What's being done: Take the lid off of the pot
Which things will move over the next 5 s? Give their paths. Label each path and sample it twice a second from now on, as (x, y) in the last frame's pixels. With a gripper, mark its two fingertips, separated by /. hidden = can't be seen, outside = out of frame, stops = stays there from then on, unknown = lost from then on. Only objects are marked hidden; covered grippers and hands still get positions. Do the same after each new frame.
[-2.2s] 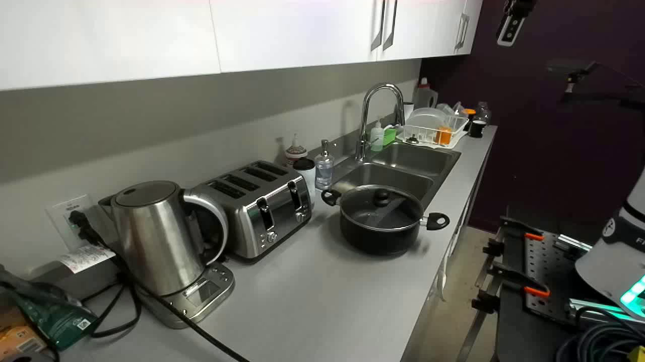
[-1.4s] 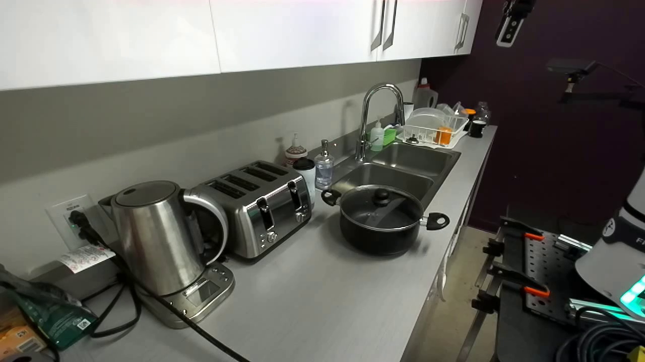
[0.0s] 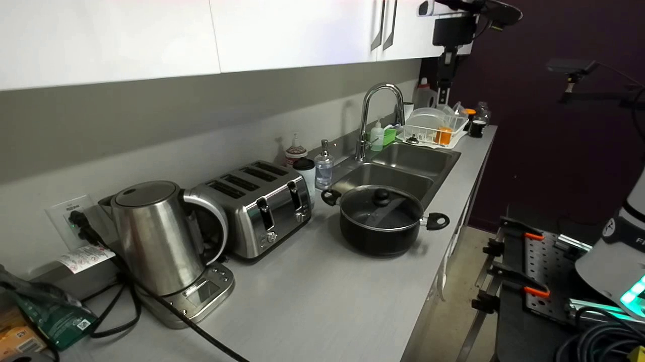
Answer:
gripper: (445, 95)/(441, 105) (424, 115)/(420, 126) (406, 134)/(402, 146) (392, 145)/(389, 158) (392, 158)/(392, 171) (391, 169)/(391, 183) (385, 176)/(385, 190) (382, 182)/(383, 195) (382, 186)/(382, 198) stops

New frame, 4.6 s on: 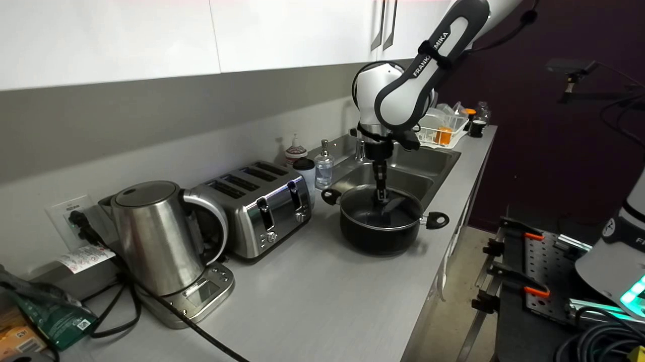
glass pot lid with black knob: (380, 206) (380, 196) (380, 188) (383, 187) (387, 192) (390, 197) (385, 206) (382, 218) (375, 235) (366, 250) (355, 265)
gripper: (381, 191)/(382, 199) (380, 185)/(381, 192) (381, 169)/(381, 177) (383, 170)/(384, 178) (387, 174)/(391, 183) (386, 177)/(393, 187) (380, 184)/(389, 195) (374, 195)/(386, 207) (369, 209)/(383, 222) (357, 226)/(372, 239) (344, 241)/(360, 253)

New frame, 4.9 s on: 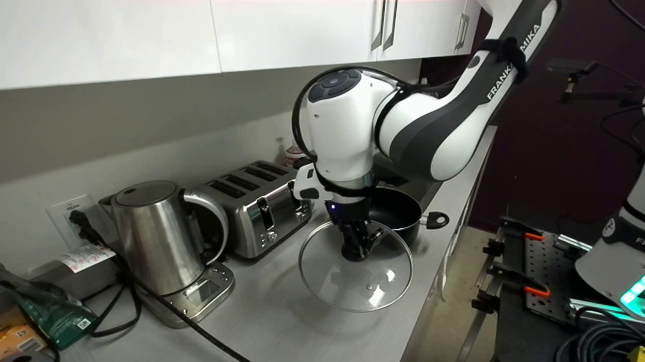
glass pot lid with black knob: (356, 263) (349, 272) (348, 277) (347, 282) (346, 288) stops
gripper: (346, 239)/(361, 251) (339, 249)/(354, 260) (336, 254)/(351, 265) (336, 260)/(351, 269) (334, 266)/(349, 275) (333, 269)/(349, 277) (332, 266)/(348, 274) (330, 262)/(350, 272) (325, 256)/(353, 270) (323, 255)/(351, 270) (320, 250)/(348, 267)

